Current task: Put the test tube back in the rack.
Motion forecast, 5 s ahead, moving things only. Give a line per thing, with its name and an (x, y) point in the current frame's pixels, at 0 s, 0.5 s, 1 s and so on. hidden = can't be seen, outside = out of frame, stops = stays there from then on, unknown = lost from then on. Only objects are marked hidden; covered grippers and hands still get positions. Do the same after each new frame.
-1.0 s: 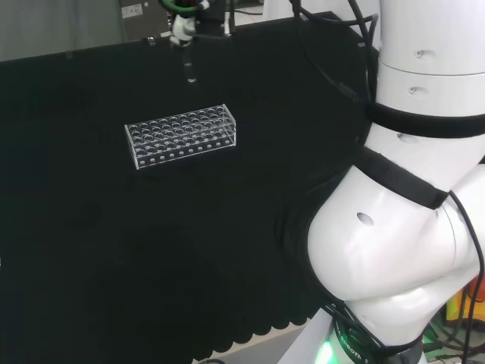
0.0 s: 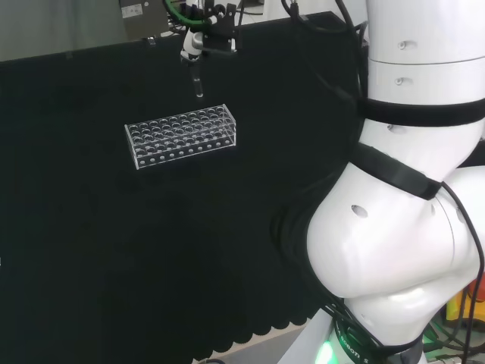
clear glass test tube: (196, 77) (194, 83) (191, 90) (188, 97) (192, 103) (193, 106) (192, 108) stops
robot's hand: (194, 57) (193, 69) (188, 74) (185, 78) (194, 86) (195, 88) (193, 94) (193, 103) (191, 106) (187, 93) (192, 71)

